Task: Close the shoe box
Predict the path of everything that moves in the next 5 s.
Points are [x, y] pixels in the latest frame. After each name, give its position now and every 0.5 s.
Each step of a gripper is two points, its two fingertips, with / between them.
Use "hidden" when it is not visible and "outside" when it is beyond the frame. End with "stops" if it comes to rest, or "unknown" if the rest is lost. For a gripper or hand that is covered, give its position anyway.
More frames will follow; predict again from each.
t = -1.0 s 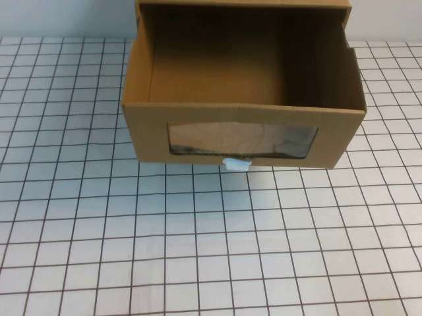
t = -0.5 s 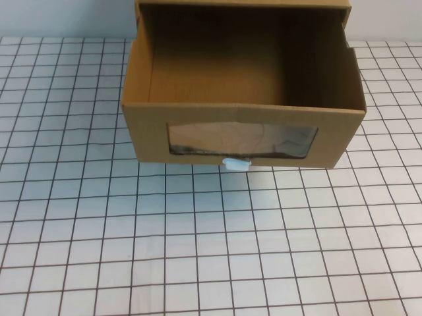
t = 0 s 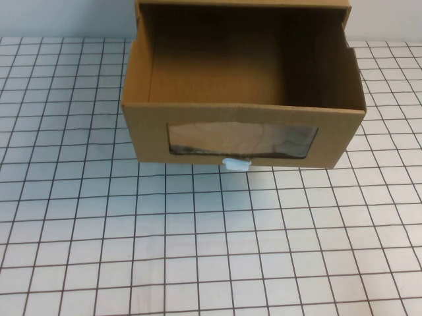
brown cardboard shoe box drawer with window: [241, 88] [241, 88] [241, 88] [241, 88] [241, 88] [241, 87] [241, 83] [241, 78] [242, 70] [242, 60] [241, 56]
right gripper: outside outside outside outside outside outside outside [266, 106]/[270, 117] [261, 82]/[265, 92] [255, 52]/[257, 62] [233, 25]/[235, 36]

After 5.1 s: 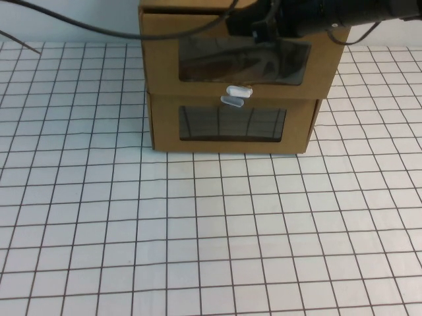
brown cardboard shoe box drawer with window: [241, 56] [241, 47] stops
right gripper: [228, 20]/[230, 31] [218, 9]/[220, 19] [235, 1]/[237, 9] outside outside outside outside outside outside outside outside

